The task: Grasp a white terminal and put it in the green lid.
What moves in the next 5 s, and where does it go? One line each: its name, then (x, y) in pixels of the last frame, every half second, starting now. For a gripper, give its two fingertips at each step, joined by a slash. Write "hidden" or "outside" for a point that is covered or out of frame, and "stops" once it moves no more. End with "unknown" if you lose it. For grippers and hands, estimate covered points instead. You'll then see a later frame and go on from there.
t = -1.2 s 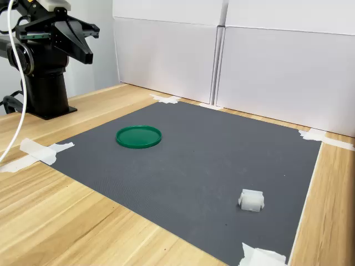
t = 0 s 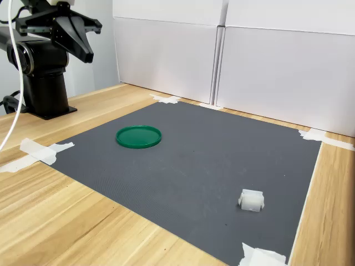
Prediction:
gripper: (91, 58)/(91, 58) (117, 71)/(117, 71) (169, 58)/(169, 58) (186, 68)/(186, 68) (198, 75)/(196, 75) (210, 73)/(207, 66) (223, 91)/(226, 99) (243, 92)/(255, 101) (244, 129)/(259, 145) (258, 155)/(274, 181) (250, 169)/(262, 199)

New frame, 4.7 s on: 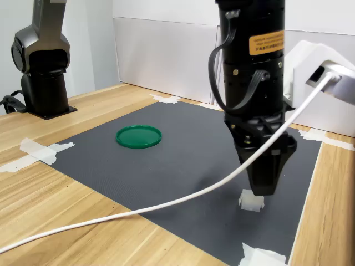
white plastic terminal: (251, 201) (251, 201) (253, 199) (255, 196) (274, 163) hidden (166, 90) (135, 101) (131, 114) (127, 128) (124, 131)
gripper: (250, 165)/(263, 194) (246, 176)/(258, 208) (246, 188)/(257, 221) (248, 202)/(250, 210) (274, 148)/(277, 152) (228, 100)/(230, 101) (171, 91)/(171, 92) (135, 105)/(135, 106) (134, 120)/(135, 121) (131, 125)/(134, 131) (153, 91)/(155, 87)

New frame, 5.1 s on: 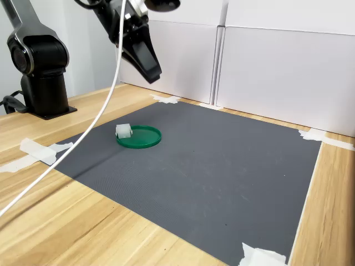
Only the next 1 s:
gripper: (156, 82)/(157, 77) (157, 1)/(156, 1) (124, 21)/(124, 21)

